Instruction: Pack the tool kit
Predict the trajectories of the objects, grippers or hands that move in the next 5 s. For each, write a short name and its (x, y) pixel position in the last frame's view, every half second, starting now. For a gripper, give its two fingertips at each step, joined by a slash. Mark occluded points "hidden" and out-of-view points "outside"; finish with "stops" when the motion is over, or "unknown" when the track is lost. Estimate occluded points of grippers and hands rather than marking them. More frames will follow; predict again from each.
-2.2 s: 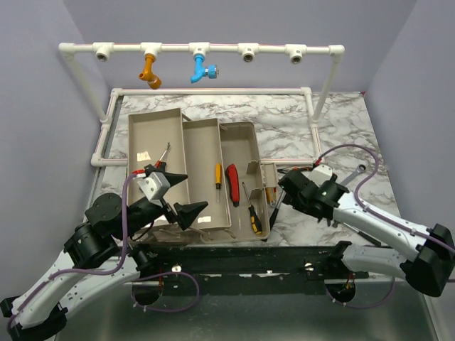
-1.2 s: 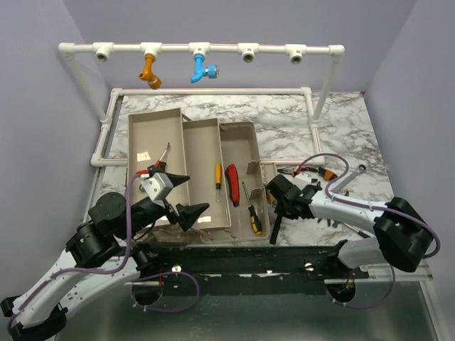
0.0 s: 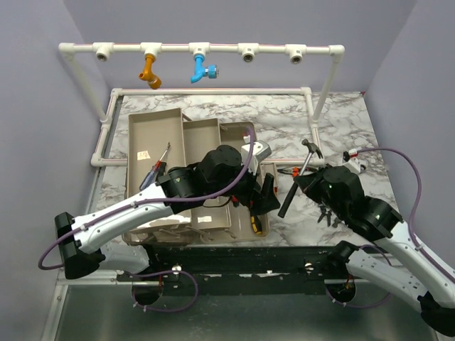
large black-handled claw hammer: (298, 179) (287, 177) (267, 172) (240, 162) hidden (234, 201) (229, 201) stops
robot's left gripper: (262, 190)/(280, 205) (278, 197)/(292, 205) (261, 198)/(264, 198) (242, 180)/(245, 180) (239, 191)/(242, 192) (235, 183)/(261, 184) (227, 171)/(252, 183) (203, 179)/(221, 204) (211, 188)/(225, 215) (208, 188)/(221, 214) (209, 186)/(221, 210)
robot's right gripper: (298, 179)/(299, 179) (285, 175)/(286, 175) (274, 169)/(287, 177) (286, 166)/(300, 175) (296, 169)/(310, 179) (290, 188)/(309, 197) (314, 188)/(328, 201) (325, 194)/(337, 207) (338, 189)/(347, 208) (348, 208)/(349, 229) (352, 221)/(349, 232)

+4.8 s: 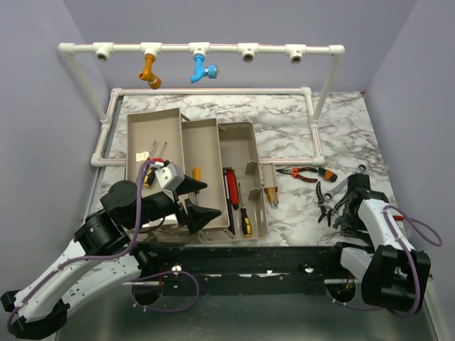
small claw hammer: (357, 231) (357, 226) (349, 203) (334, 171) (271, 163) (224, 170) (202, 180) stops
robot's left gripper: (209, 187)/(222, 211) (207, 183)/(220, 206) (207, 182)/(220, 205) (210, 178)/(222, 200) (207, 171)/(220, 192) (202, 172)/(216, 195) (199, 171)/(213, 195) stops
robot's right gripper: (350, 216)/(347, 234) (350, 225)/(350, 225) (350, 206)/(350, 207) (331, 175)/(331, 175) (270, 169)/(270, 169) (220, 176)/(221, 176) (198, 182)/(209, 183) (235, 167)/(250, 167) (275, 202)/(291, 204) (282, 207)/(296, 212) (270, 195)/(284, 197)

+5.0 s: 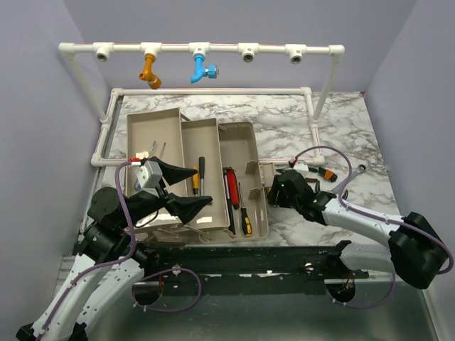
yellow utility knife: (271, 190) hidden hidden (291, 180) (267, 172) (215, 167) (187, 164) (162, 165) (161, 174) (161, 181) (161, 181)
robot's left gripper: (198, 171)/(212, 195) (197, 171)/(211, 195) (197, 171)/(211, 195) (197, 171)/(211, 195) (197, 171)/(211, 195) (196, 171)/(210, 196) (183, 167)/(201, 191) (141, 148)/(169, 165) (149, 153)/(176, 168) (176, 158)/(198, 177) (183, 166)/(203, 188)
robot's right gripper: (269, 195)/(283, 197) (268, 193)/(279, 194) (279, 192)/(286, 194) (286, 185)/(292, 187) (263, 179)/(269, 179) (214, 176)/(220, 174) (188, 165)/(194, 163) (161, 176)/(168, 173) (188, 167)/(202, 164) (279, 158)/(290, 160) (288, 172)/(297, 175)

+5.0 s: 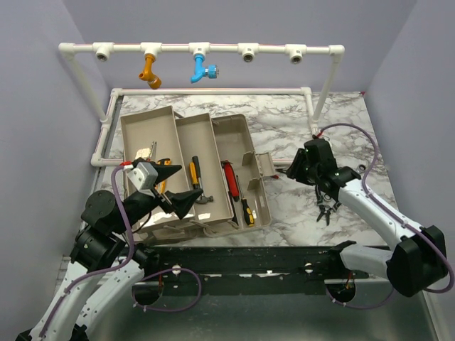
blue and red screwdriver: (274, 177) (274, 177) (275, 177) (276, 179) (280, 189) (288, 175) (267, 156) (219, 166) (209, 171) (205, 178) (205, 178)
robot's left gripper: (183, 166)/(202, 188) (184, 168)/(203, 190) (185, 168)/(203, 190) (185, 168)/(204, 190) (185, 168)/(204, 190) (185, 168)/(203, 190) (184, 168)/(203, 190) (183, 167)/(202, 189) (182, 167)/(201, 190) (183, 167)/(203, 189) (170, 160)/(193, 179)
robot's right gripper: (287, 172)/(297, 175) (278, 179)/(287, 180) (276, 177)/(286, 176) (281, 186)/(283, 186) (281, 196)/(281, 196) (291, 186)/(291, 186) (266, 165)/(267, 165) (214, 177)/(214, 177) (210, 174)/(220, 173) (247, 172)/(261, 171) (267, 202)/(290, 202)

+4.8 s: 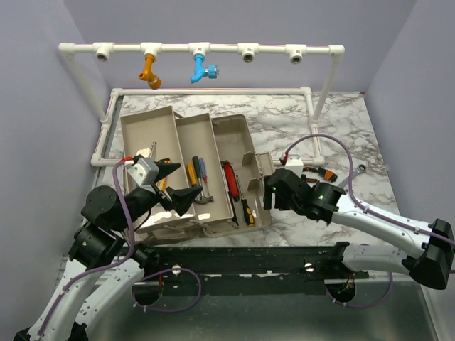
beige toolbox with clear lid: (194, 175) (194, 175) (196, 174) (206, 171) (217, 168) stops
large black-handled claw hammer: (230, 194) (230, 194) (230, 193) (240, 191) (249, 189) stops
small claw hammer: (200, 180) (200, 180) (200, 180) (211, 178) (221, 177) (222, 176) (221, 175) (222, 175) (222, 176) (223, 177) (230, 178)
yellow utility knife: (161, 181) (161, 181) (162, 181) (174, 178) (185, 175) (187, 174) (186, 173) (186, 173) (188, 174) (191, 175) (206, 171)
blue and red screwdriver: (205, 178) (205, 178) (205, 178) (222, 176) (239, 174) (241, 172) (241, 172) (241, 173) (241, 173) (242, 174) (249, 173)
robot's left gripper: (181, 165)/(202, 185) (139, 162)/(167, 172) (110, 175)/(141, 171) (103, 180)/(134, 172) (116, 181)/(144, 169) (130, 181)/(144, 164) (140, 184)/(153, 173) (147, 188)/(155, 181) (155, 186)/(157, 184) (154, 185)/(154, 185) (152, 173)/(152, 173)
robot's right gripper: (265, 199)/(287, 198) (263, 200)/(284, 200) (264, 197)/(266, 197) (287, 196)/(288, 196) (286, 195)/(287, 195) (284, 193)/(285, 193) (285, 193)/(286, 193) (284, 194)/(286, 195) (283, 196)/(284, 196) stops

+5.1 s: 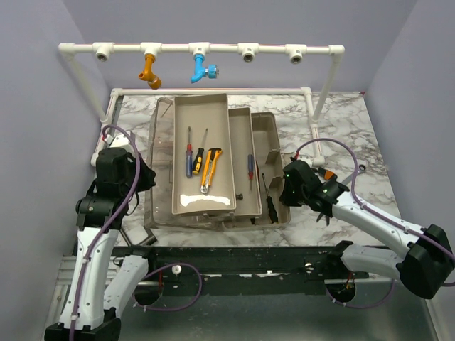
beige toolbox with clear lid: (216, 166) (215, 169) (220, 167) (227, 166) (239, 165) (249, 164) (261, 170) (264, 173) (262, 172) (241, 170) (235, 170)
yellow utility knife: (210, 170) (216, 175) (227, 176) (233, 175) hidden (254, 176) hidden (265, 187) (262, 187) (244, 185) (240, 185)
blue and red screwdriver: (251, 173) (253, 179) (258, 180) (262, 184) hidden hidden hidden hidden hidden hidden hidden
robot's left gripper: (153, 172)/(153, 172) (160, 175)/(160, 175) (182, 167)/(182, 167) (199, 156)/(199, 156) (224, 151)/(224, 151) (255, 161)/(257, 164) (275, 177)/(290, 189) (236, 160)/(259, 171) (225, 169)/(245, 175) (207, 158)/(228, 161) (197, 157)/(219, 158)
robot's right gripper: (281, 199)/(282, 199) (281, 204)/(282, 204) (281, 207)/(283, 207) (274, 191)/(294, 193) (290, 171)/(314, 177) (326, 157)/(351, 170) (344, 154)/(369, 169) (298, 168)/(324, 175) (275, 174)/(297, 179) (250, 169)/(269, 174) (279, 158)/(303, 165)

